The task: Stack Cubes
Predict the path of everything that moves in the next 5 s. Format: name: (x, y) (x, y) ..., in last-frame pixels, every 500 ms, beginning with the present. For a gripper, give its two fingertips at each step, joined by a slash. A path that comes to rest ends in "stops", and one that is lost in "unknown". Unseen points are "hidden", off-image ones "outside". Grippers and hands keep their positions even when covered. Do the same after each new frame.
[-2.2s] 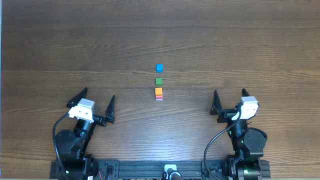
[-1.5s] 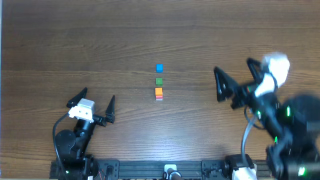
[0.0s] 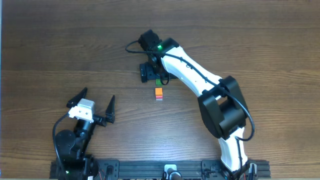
right gripper: (145, 80)/(175, 78) (147, 81)/(174, 79) (149, 82)/(173, 80) (150, 82)/(172, 81) (151, 83)/(169, 82) (153, 83)/(167, 82) (153, 81)/(165, 80) (154, 79)/(163, 79) (154, 75)/(161, 74) (157, 76)/(165, 75) (150, 88)/(158, 87)

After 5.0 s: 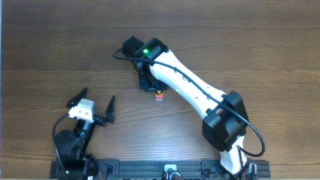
right gripper: (150, 88)/(158, 87) (151, 89)/(159, 88) (151, 89)/(159, 88) (151, 89)/(159, 89) (153, 90)/(161, 89) (154, 90)/(162, 89) (154, 90)/(162, 89) (151, 90)/(164, 90) (149, 91)/(166, 90) (143, 89)/(171, 87) (142, 71)/(175, 70)

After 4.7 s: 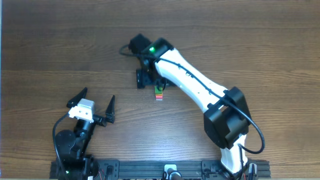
right gripper: (140, 87)/(173, 84) (144, 60)/(177, 60) (145, 68)/(175, 67) (146, 68)/(174, 67) (148, 68)/(173, 67) (151, 68)/(171, 67) (153, 68)/(167, 67) (156, 68)/(164, 67) (156, 69)/(164, 69) (158, 76)/(166, 76) (159, 83)/(168, 83)

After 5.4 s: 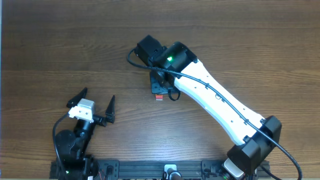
right gripper: (161, 89)/(170, 89) (157, 89)/(166, 88) (155, 88)/(163, 88) (154, 88)/(162, 88) (154, 88)/(162, 87) (154, 87)/(162, 87) (154, 87)/(162, 87) (153, 88)/(163, 87) (150, 89)/(166, 88) (144, 89)/(172, 88) (151, 67)/(186, 65)

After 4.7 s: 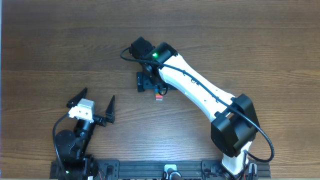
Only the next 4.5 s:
right gripper: (141, 89)/(174, 88) (174, 58)/(214, 56) (221, 54)/(263, 50) (234, 80)/(266, 76) (223, 93)/(254, 91) (219, 93)/(249, 90) (217, 92)/(245, 89) stops

